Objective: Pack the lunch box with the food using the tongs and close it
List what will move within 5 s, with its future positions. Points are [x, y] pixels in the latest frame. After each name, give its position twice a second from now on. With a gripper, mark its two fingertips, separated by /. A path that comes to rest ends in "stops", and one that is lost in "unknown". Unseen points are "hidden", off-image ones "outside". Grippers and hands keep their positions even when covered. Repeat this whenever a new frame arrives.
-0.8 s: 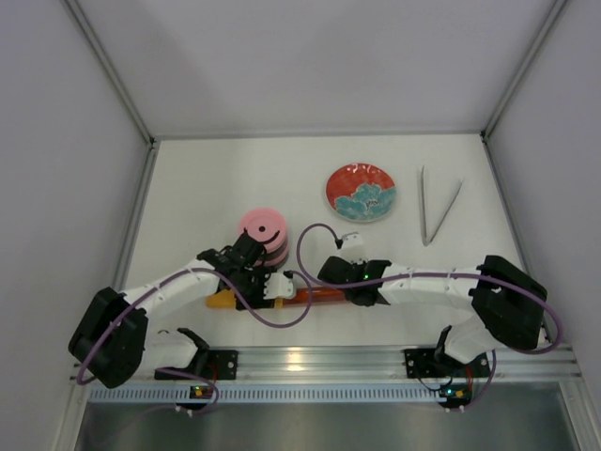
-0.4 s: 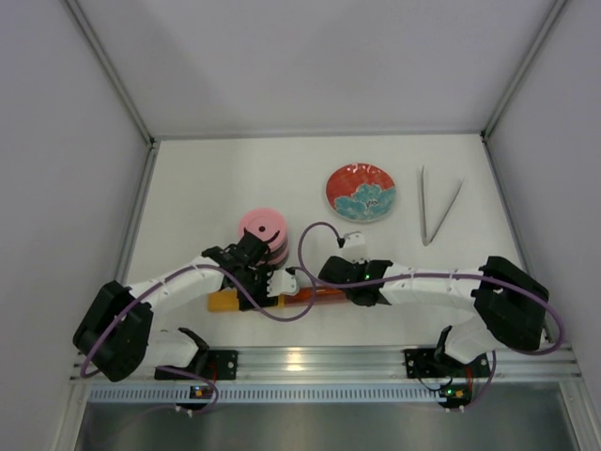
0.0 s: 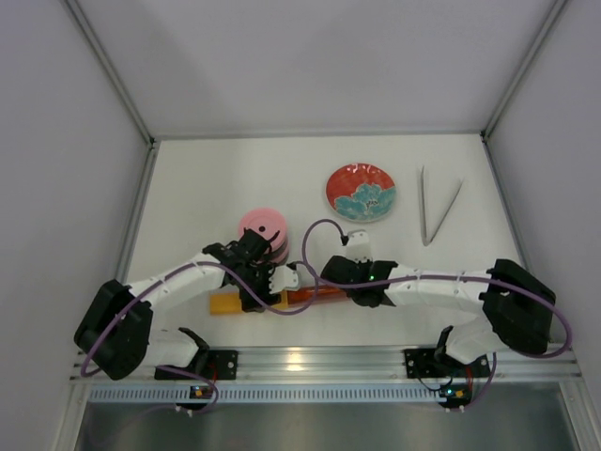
yellow cutlery case: [249, 302] [254, 305] [261, 299] [263, 299] [264, 294] [261, 294] [260, 291] [260, 292] [259, 291] [257, 293] [262, 295]
red-brown cutlery tray insert: [318, 294] [325, 298] [305, 292] [302, 288] [303, 282] [302, 283] [301, 280] [300, 281] [299, 281] [296, 284] [283, 289]
robot's left gripper: [263, 293]/[264, 311] [269, 296]/[270, 313] [275, 289]/[277, 306] [275, 289]/[278, 305] [275, 283]/[280, 300] [273, 283]/[277, 300] [272, 280]/[276, 298] [272, 280]/[276, 298] [271, 281]/[275, 298] [270, 282]/[274, 299] [278, 279]/[282, 296]
robot's right gripper: [357, 281]/[358, 281] [359, 287]/[359, 287] [336, 280]/[336, 280] [323, 281]/[336, 278] [327, 281]/[347, 278] [357, 275]/[368, 279] [342, 275]/[347, 277] [339, 271]/[343, 273] [336, 272]/[339, 273] [332, 273]/[335, 274] [316, 277]/[318, 278]

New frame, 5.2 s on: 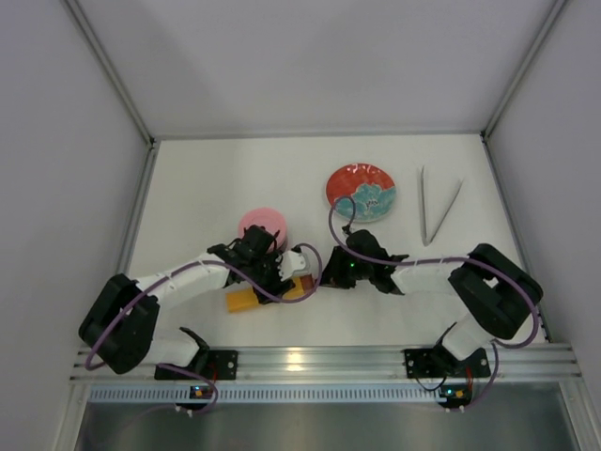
yellow cutlery case: [265, 295] [263, 297] [264, 298] [263, 298] [268, 292] [268, 262] [237, 200] [203, 235] [220, 255] stops
red-brown cutlery tray insert: [277, 291] [267, 296] [265, 298] [264, 298] [269, 291] [269, 261] [243, 193] hidden hidden hidden hidden
robot's left gripper: [277, 283]/[281, 300] [275, 285]/[280, 301] [275, 286]/[281, 301] [274, 288]/[280, 303] [277, 282]/[283, 298] [284, 255]/[290, 273] [214, 164]/[235, 171] [197, 228]/[215, 229] [211, 247]/[228, 247] [213, 244]/[230, 242] [208, 231]/[232, 229]
robot's right gripper: [315, 282]/[317, 282] [301, 283]/[303, 284] [300, 284]/[301, 284] [299, 286]/[301, 286] [309, 276]/[313, 275] [337, 259]/[342, 258] [338, 257]/[343, 257] [339, 261]/[344, 260] [343, 264]/[347, 263] stops

